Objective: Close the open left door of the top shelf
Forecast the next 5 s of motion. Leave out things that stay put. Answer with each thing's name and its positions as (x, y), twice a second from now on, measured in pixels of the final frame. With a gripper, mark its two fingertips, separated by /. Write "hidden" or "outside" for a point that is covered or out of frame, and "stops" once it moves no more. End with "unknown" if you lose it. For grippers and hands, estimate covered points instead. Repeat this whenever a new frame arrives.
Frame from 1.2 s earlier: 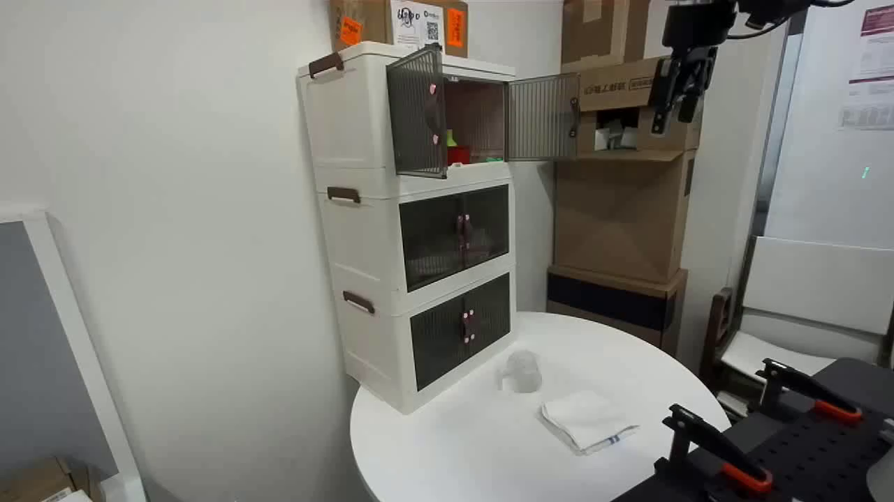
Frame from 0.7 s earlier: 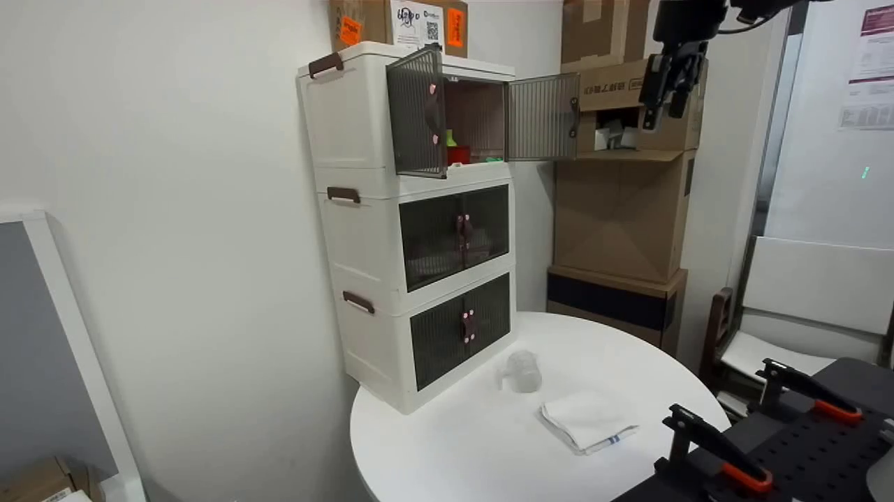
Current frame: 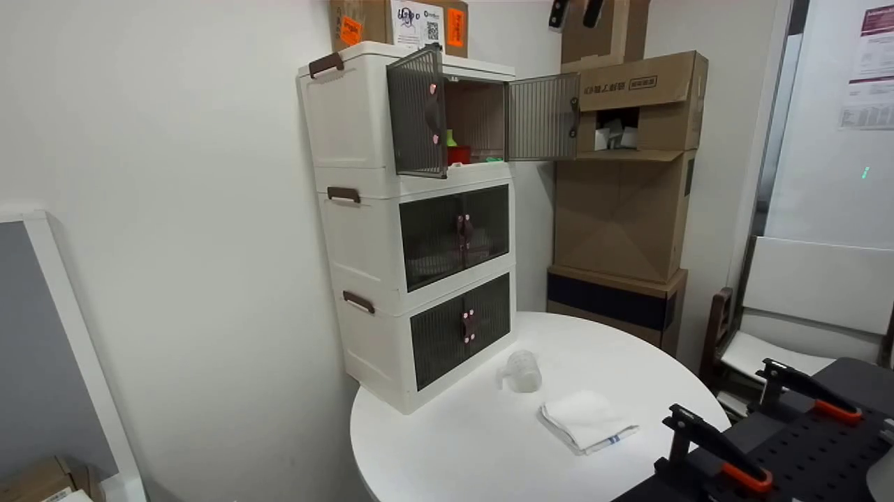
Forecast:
gripper: (586, 26)/(555, 32) (545, 38)/(512, 40) (503, 32)/(468, 28) (471, 53)/(430, 53) (467, 57)/(424, 65) (512, 16)/(469, 31) (511, 50)/(472, 57) (515, 94)/(482, 102) (529, 110)/(499, 120) (606, 126)/(577, 138) (659, 141)/(625, 151)

